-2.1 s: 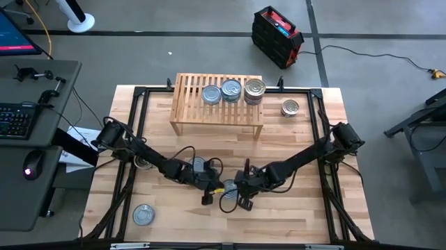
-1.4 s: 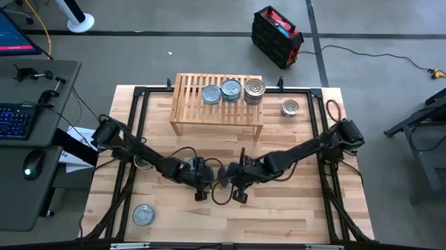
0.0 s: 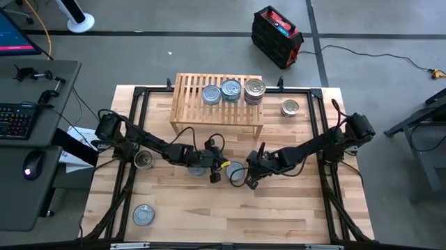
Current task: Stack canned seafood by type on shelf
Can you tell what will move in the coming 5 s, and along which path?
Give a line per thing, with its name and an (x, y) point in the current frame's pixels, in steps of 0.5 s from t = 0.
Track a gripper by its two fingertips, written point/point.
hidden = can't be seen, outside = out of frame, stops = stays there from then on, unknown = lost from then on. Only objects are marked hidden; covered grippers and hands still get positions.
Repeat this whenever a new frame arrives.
blue-label tuna can: (235, 172) (235, 172) (235, 172) (229, 174) (229, 174) (228, 175) (227, 176) (225, 176) (214, 160) (196, 125) (191, 102)
robot's left gripper: (228, 162)/(228, 162) (228, 167)/(228, 167) (228, 170)/(228, 170) (223, 174)/(223, 174) (217, 168)/(217, 168) (211, 153)/(211, 153) (203, 154)/(203, 154) (192, 148)/(192, 148) (182, 143)/(182, 143) (180, 138)/(180, 138) (169, 128)/(169, 128)
robot's right gripper: (248, 173)/(248, 172) (248, 170)/(248, 170) (244, 170)/(244, 170) (234, 169)/(234, 169) (233, 167)/(233, 166) (233, 174)/(230, 161) (233, 179)/(227, 168) (231, 180)/(225, 169) (215, 171)/(213, 166) (196, 126)/(196, 120) (193, 107)/(193, 102)

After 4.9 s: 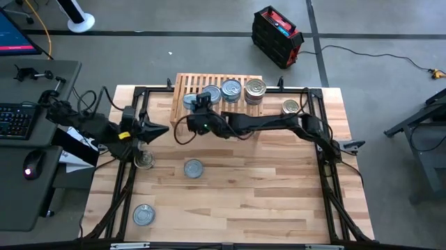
blue-label tuna can: (193, 169) (193, 169) (193, 169) (193, 169) (193, 169) (193, 169) (193, 169) (193, 169) (197, 171) (203, 173) (206, 175)
robot's left gripper: (169, 129)/(169, 129) (169, 126)/(169, 126) (168, 119)/(168, 119) (188, 126)/(188, 126) (193, 117)/(193, 117) (195, 118)/(195, 118) (193, 107)/(193, 107) (187, 123)/(187, 123) (192, 169)/(192, 169) (195, 173)/(195, 173) (217, 175)/(217, 175)
robot's right gripper: (193, 107)/(193, 102) (191, 112)/(191, 102) (192, 111)/(194, 99) (219, 116)/(220, 111) (258, 122)/(259, 121) (278, 130)/(278, 129) (275, 132)/(275, 132) (260, 145)/(260, 145) (234, 178)/(234, 178) (236, 174)/(236, 174) (256, 173)/(256, 173)

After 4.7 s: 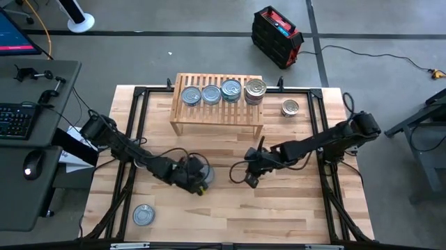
blue-label tuna can: (205, 174) (206, 175) (208, 176) (207, 176) (207, 176) (207, 174) (210, 167) hidden hidden hidden hidden
robot's left gripper: (204, 175)/(204, 175) (219, 173)/(219, 173) (201, 172)/(201, 172) (199, 175)/(199, 175) (201, 177)/(201, 177) (203, 176)/(203, 176) (192, 168)/(192, 168) (189, 173)/(189, 173) (178, 193)/(178, 193) (176, 188)/(176, 188) (173, 184)/(173, 184)
robot's right gripper: (245, 172)/(245, 172) (256, 178)/(256, 178) (231, 176)/(231, 176) (220, 176)/(220, 176) (219, 175)/(219, 175) (215, 174)/(215, 174) (213, 171)/(213, 171) (213, 170)/(208, 159) (214, 169)/(205, 158) (215, 175)/(205, 165) (210, 175)/(207, 170)

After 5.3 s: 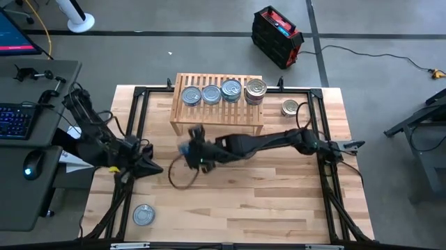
blue-label tuna can: (186, 149) (186, 90) (186, 92) (187, 90) (189, 88) stops
robot's left gripper: (162, 172)/(162, 172) (162, 167)/(162, 167) (163, 165)/(163, 165) (163, 165)/(163, 165) (163, 165)/(163, 165) (163, 165)/(163, 165) (163, 165)/(163, 165) (173, 163)/(173, 163) (168, 212)/(168, 212) (143, 215)/(143, 215) (146, 219)/(146, 219)
robot's right gripper: (192, 148)/(190, 143) (189, 94)/(190, 88) (189, 94)/(190, 87) (192, 89)/(193, 83) (192, 89)/(194, 82) (189, 97)/(192, 83) (191, 102)/(194, 86) (195, 119)/(198, 102) (238, 178)/(235, 165) (253, 192)/(255, 181) (254, 195)/(256, 188)

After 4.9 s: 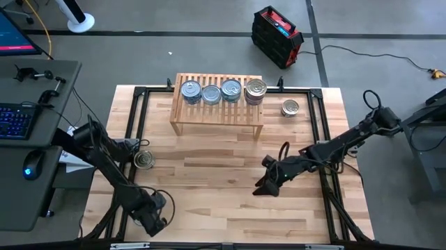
blue-label tuna can: (143, 215) hidden hidden (213, 176) (213, 176) (210, 176) (208, 176) (207, 174) (206, 173) (204, 171) (204, 170)
robot's left gripper: (146, 220)/(146, 220) (182, 198)/(182, 198) (219, 171)/(219, 171) (209, 178)/(209, 178) (206, 175)/(206, 175) (206, 177)/(206, 177) (205, 177)/(205, 177) (204, 179)/(204, 179) (196, 191)/(196, 191) (180, 166)/(180, 166) (181, 167)/(181, 167)
robot's right gripper: (253, 193)/(255, 186) (255, 198)/(255, 190) (249, 188)/(250, 179) (233, 182)/(234, 182) (226, 176)/(226, 176) (226, 173)/(226, 173) (218, 172)/(218, 172) (212, 174)/(212, 174) (210, 171)/(210, 171) (198, 175)/(202, 166) (203, 175)/(210, 162)

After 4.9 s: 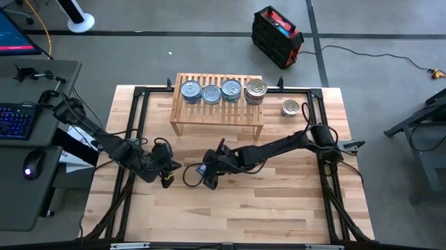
blue-label tuna can: (204, 170) (204, 171) (193, 158) (190, 112) (190, 84) stops
robot's left gripper: (181, 166)/(181, 166) (183, 168)/(183, 168) (182, 168)/(182, 168) (174, 143)/(174, 143) (180, 148)/(180, 148) stops
robot's right gripper: (203, 174)/(210, 161) (205, 181)/(211, 169) (199, 174)/(200, 169) (186, 112)/(189, 109) (188, 85)/(191, 86) (188, 83)/(194, 85) (188, 87)/(194, 88) (189, 86)/(199, 87) stops

